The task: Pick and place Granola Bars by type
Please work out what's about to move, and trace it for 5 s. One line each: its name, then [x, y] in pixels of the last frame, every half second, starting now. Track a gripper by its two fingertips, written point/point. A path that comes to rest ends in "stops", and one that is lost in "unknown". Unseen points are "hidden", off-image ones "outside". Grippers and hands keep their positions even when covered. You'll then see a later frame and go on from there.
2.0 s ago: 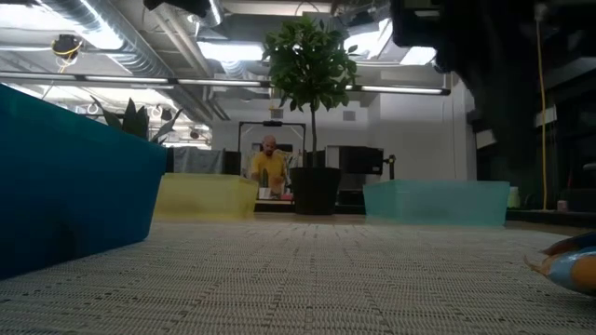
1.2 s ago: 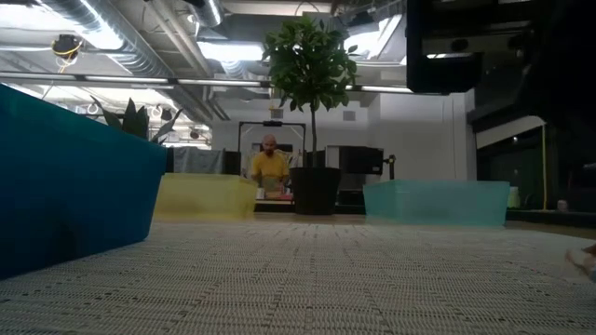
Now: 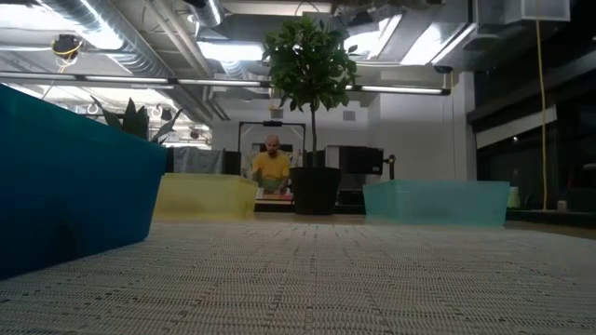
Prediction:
wrapped granola bar: hidden hidden hidden hidden [419, 69] [422, 118] [421, 159] [429, 176] [435, 204] [436, 213] [436, 213]
robot's left gripper: [206, 8]/[209, 2] [205, 8]/[210, 3] [206, 8]/[210, 3] [205, 9]/[209, 4] [202, 9]/[208, 5] [203, 10]/[209, 6] [207, 16]/[213, 12] [208, 21]/[215, 18] [208, 21]/[215, 18] [208, 21]/[215, 18] outside
robot's right gripper: [388, 3]/[387, 3] outside outside [449, 3]/[449, 3] [423, 60]/[423, 60] [427, 117]/[427, 117] [423, 155]/[423, 155] [430, 172]/[431, 172] [425, 189]/[425, 189] [420, 180]/[425, 180] [388, 104]/[388, 105]

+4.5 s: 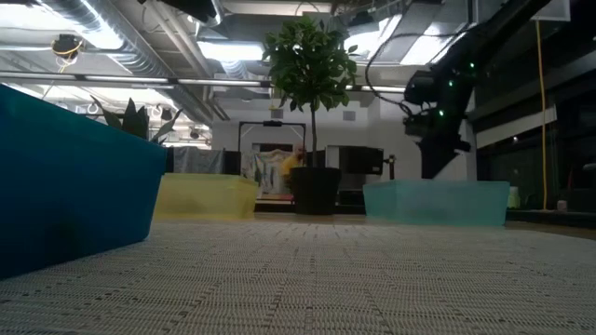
robot's left gripper: [208, 21]/[215, 18] outside outside [154, 40]/[154, 40] [159, 56]/[159, 56] [165, 88]/[165, 88] stops
robot's right gripper: [420, 180]/[425, 180] [388, 104]/[388, 105] [409, 7]/[409, 7] outside outside outside outside outside [480, 19]/[480, 19] [470, 66]/[470, 66] [464, 93]/[464, 93]

